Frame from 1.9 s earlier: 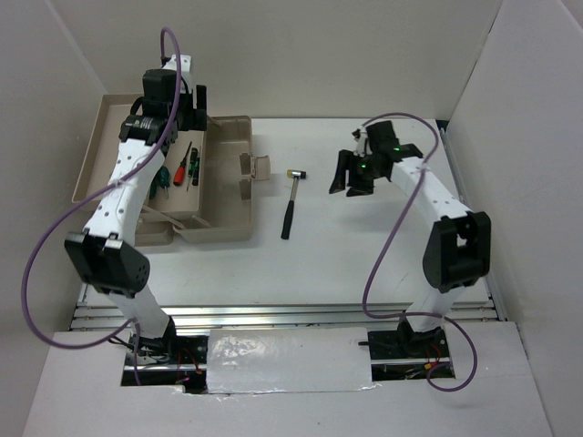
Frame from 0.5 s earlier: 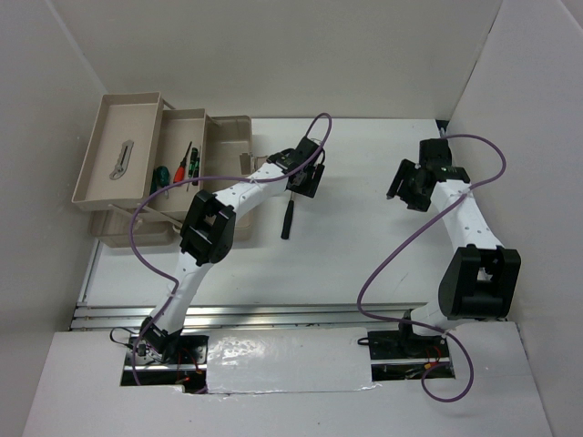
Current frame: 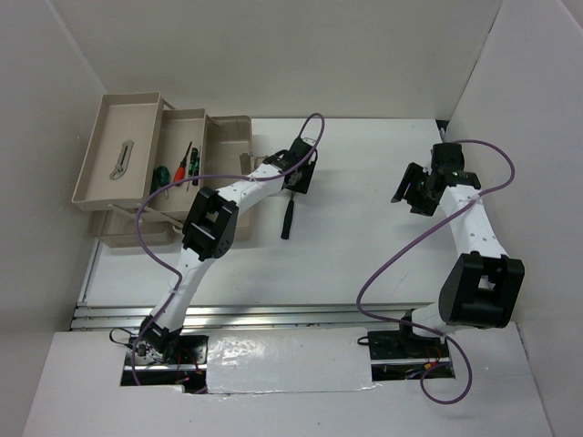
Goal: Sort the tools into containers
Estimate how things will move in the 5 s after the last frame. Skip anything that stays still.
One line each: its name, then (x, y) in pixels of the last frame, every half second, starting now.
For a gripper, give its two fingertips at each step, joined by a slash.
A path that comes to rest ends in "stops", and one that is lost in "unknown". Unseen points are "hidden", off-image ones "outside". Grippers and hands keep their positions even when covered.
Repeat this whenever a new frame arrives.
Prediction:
small hammer with black handle: (291, 203) (291, 203) (294, 184) (257, 164) (226, 167) (228, 178) (231, 186) stops
robot's left gripper: (288, 184)/(302, 188) (294, 180)/(300, 182) (304, 179)/(304, 179) (248, 94)/(248, 94) (230, 134)/(230, 134) (220, 137)/(233, 139) (212, 107)/(227, 107) (79, 143)/(104, 135) (57, 163)/(83, 155) (68, 157)/(88, 152) (91, 151)/(93, 151)
robot's right gripper: (394, 201)/(411, 210) (395, 201)/(412, 210) (394, 201)/(410, 210) (392, 200)/(408, 209) (391, 200)/(407, 209) (381, 201)/(401, 211) (340, 170)/(356, 176) (281, 163)/(297, 169) (265, 170)/(277, 178) (257, 173)/(266, 182) (257, 174)/(264, 180)

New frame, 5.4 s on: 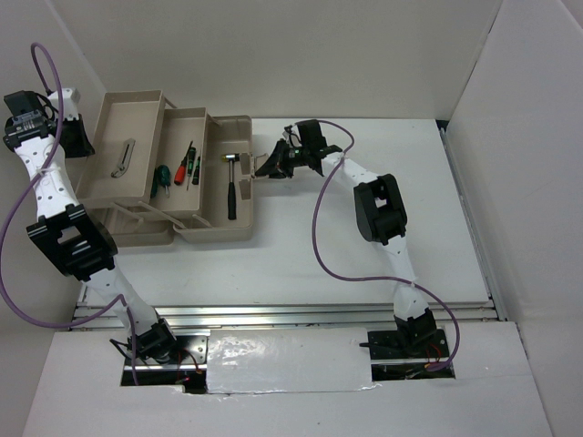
small hammer with black handle: (231, 186) (231, 186) (231, 186) (231, 186) hidden hidden (266, 193) (273, 196) stops
beige toolbox with translucent lid: (169, 169) (173, 167) (180, 163) (189, 158) (200, 152) (211, 152) (226, 159) (231, 163) stops
robot's left gripper: (93, 150)/(93, 150) (110, 141)/(110, 141) (138, 138)/(138, 138) (162, 146)/(162, 146) (193, 146)/(193, 146) (207, 147)/(207, 147) (209, 152)/(209, 152) (212, 152)/(212, 152) (214, 154)/(214, 154) stops
robot's right gripper: (256, 176)/(257, 177) (256, 176)/(257, 177) (256, 176)/(257, 177) (257, 175)/(258, 177) (263, 176)/(265, 178) (269, 175)/(275, 185) (268, 144)/(273, 155) (268, 135)/(278, 146) (268, 135)/(276, 148) (270, 150)/(278, 158) (272, 151)/(278, 156)

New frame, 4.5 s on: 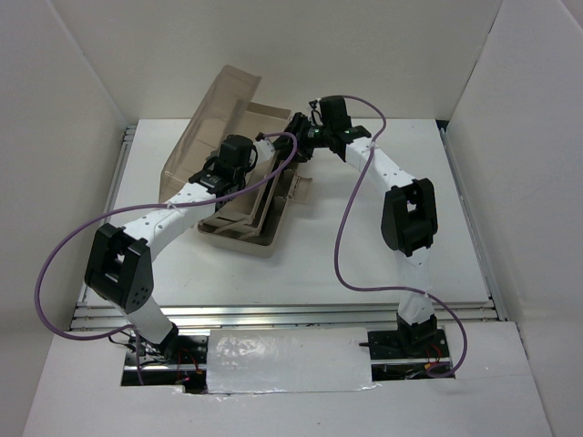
beige toolbox with translucent lid: (232, 163) (232, 163) (232, 163) (232, 163) (233, 164) (233, 165) (232, 164) (232, 164) (240, 169) (240, 169) (245, 169)
robot's left gripper: (216, 154)/(216, 154) (216, 155)/(216, 155) (217, 155)/(217, 155) (215, 153)/(218, 157) (222, 153)/(229, 168) (226, 153)/(235, 172) (235, 157)/(248, 177) (244, 153)/(259, 173) (243, 146)/(259, 162) (212, 127)/(233, 138) (206, 129)/(227, 139)

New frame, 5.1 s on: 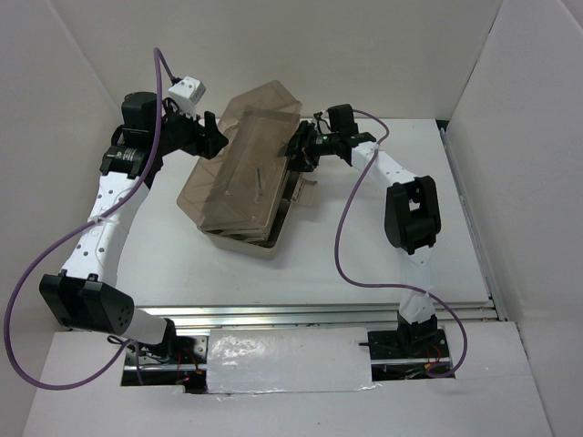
beige toolbox with translucent lid: (246, 169) (249, 170) (249, 169) (257, 175) stops
robot's left gripper: (205, 129)/(227, 139) (200, 129)/(222, 138) (205, 137)/(227, 147) (206, 138)/(228, 148) (215, 145)/(237, 156) (201, 152)/(223, 159) (216, 161)/(237, 170) (229, 162)/(249, 175) (231, 168)/(251, 180) stops
robot's right gripper: (276, 155)/(284, 167) (280, 153)/(289, 166) (282, 147)/(296, 165) (299, 141)/(312, 156) (336, 169)/(343, 178) (314, 183)/(319, 193) (308, 191)/(309, 192) (310, 187)/(312, 189) (300, 175)/(307, 180) (298, 185)/(298, 185) (292, 190)/(293, 191)

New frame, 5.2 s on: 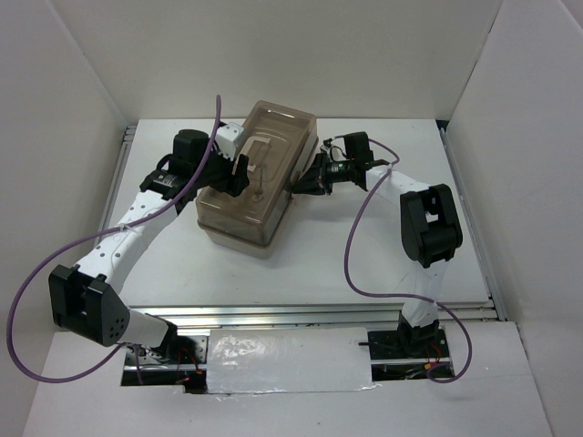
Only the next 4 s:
robot's left gripper: (229, 171)/(249, 181) (230, 169)/(250, 178) (232, 168)/(251, 177) (233, 168)/(252, 177) (235, 166)/(254, 175) (236, 164)/(255, 172) (238, 163)/(255, 171) (238, 161)/(258, 170) (201, 133)/(230, 145)
robot's right gripper: (292, 189)/(293, 191) (295, 186)/(299, 193) (301, 193)/(303, 195) (299, 190)/(301, 194) (296, 189)/(297, 193) (295, 189)/(295, 192) (292, 196)/(292, 197) (294, 201)/(294, 201) (321, 158)/(338, 163)

